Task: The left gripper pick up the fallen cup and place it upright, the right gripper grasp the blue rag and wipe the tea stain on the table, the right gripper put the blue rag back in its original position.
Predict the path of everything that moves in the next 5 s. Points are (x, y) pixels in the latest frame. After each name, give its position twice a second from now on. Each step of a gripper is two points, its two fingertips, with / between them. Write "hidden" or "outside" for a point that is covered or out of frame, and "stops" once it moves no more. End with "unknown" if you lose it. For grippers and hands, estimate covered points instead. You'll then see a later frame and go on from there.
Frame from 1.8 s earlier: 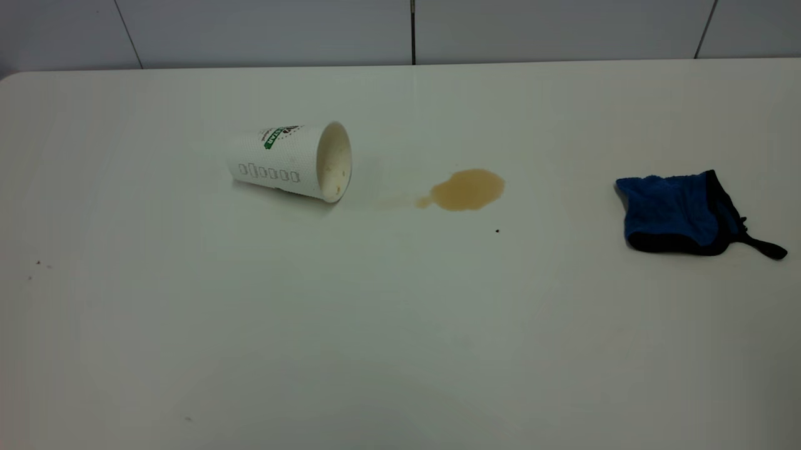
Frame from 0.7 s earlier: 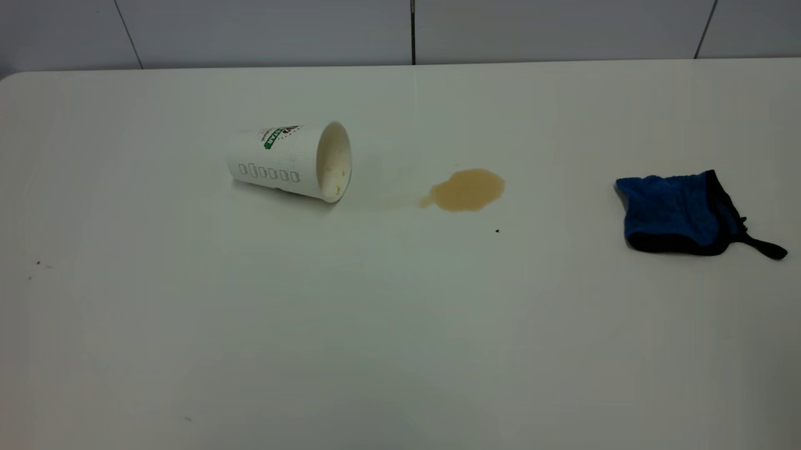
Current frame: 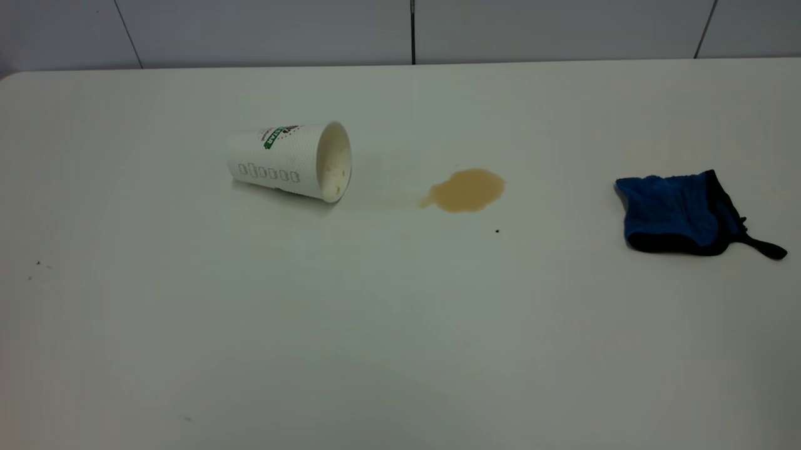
white paper cup: (292, 161) (292, 161) (292, 161) (292, 161) (292, 161) (292, 161) (292, 161) (292, 161) (288, 163) (283, 121) (307, 51)
robot's left gripper: outside outside outside outside/(115, 0) (269, 51)/(292, 63) (321, 103)/(340, 117) (316, 111)/(345, 132) (284, 112)/(333, 146) (282, 120)/(321, 147) (271, 99)/(273, 101) outside

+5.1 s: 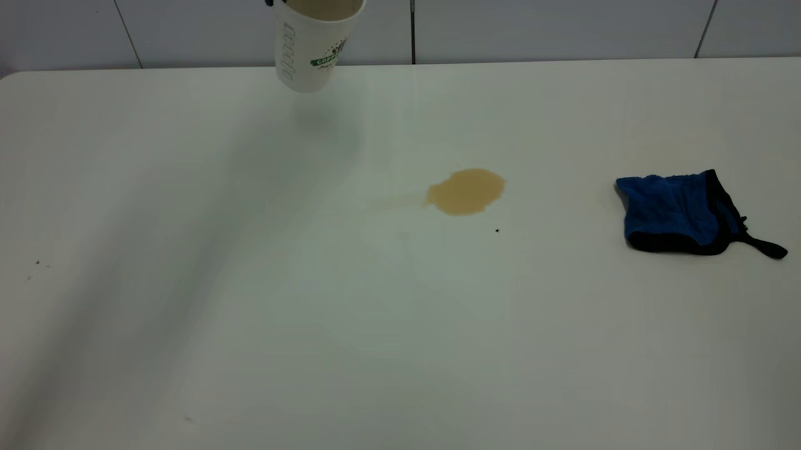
white paper cup: (314, 35) (291, 71) (296, 90) (302, 108) (304, 115) stops
robot's left gripper: outside (254, 56)/(257, 56) (269, 100)/(277, 99) (247, 64)/(292, 58) outside outside outside outside outside outside outside

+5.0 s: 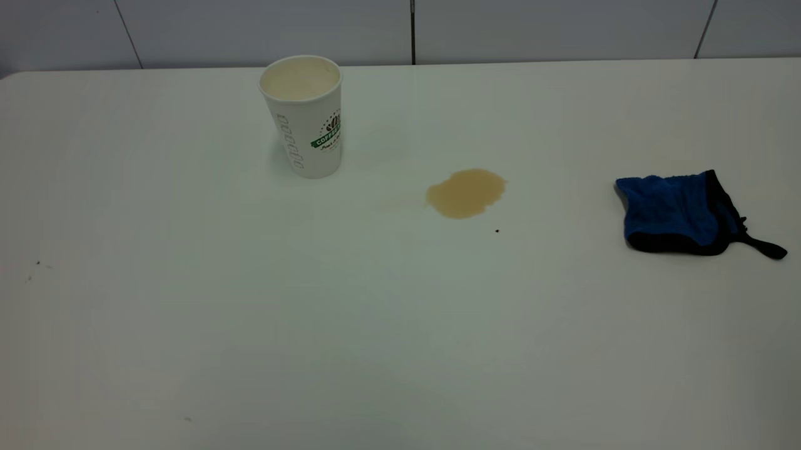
blue rag with black trim: (682, 215) (682, 215) (682, 215) (682, 215) (682, 215) (682, 215) (682, 215) (671, 217) (561, 226) (454, 223) (491, 189)
robot's right gripper: outside outside outside outside outside (682, 126)/(751, 127) (651, 180)/(708, 177) (658, 199)/(688, 198) (545, 206)/(553, 205) (419, 216)/(426, 215) (505, 160)/(513, 159)

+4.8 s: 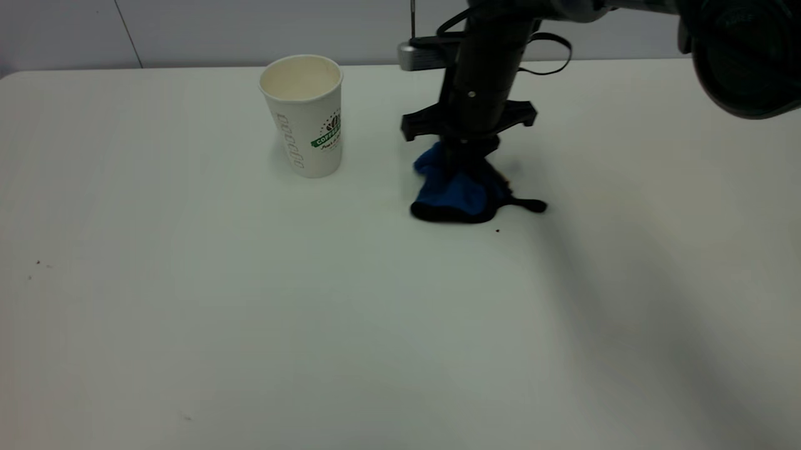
blue rag with black trim: (461, 186) (551, 193) (571, 183) (591, 173) (574, 183) (606, 185) (652, 180) (663, 179) stops
robot's right gripper: (449, 169)/(456, 168) (529, 180)/(537, 180) (394, 175)/(401, 174) (550, 141)/(557, 139) (570, 176)/(577, 175) (577, 175)/(584, 174) (645, 154)/(684, 154) (663, 44)/(726, 43) outside outside outside

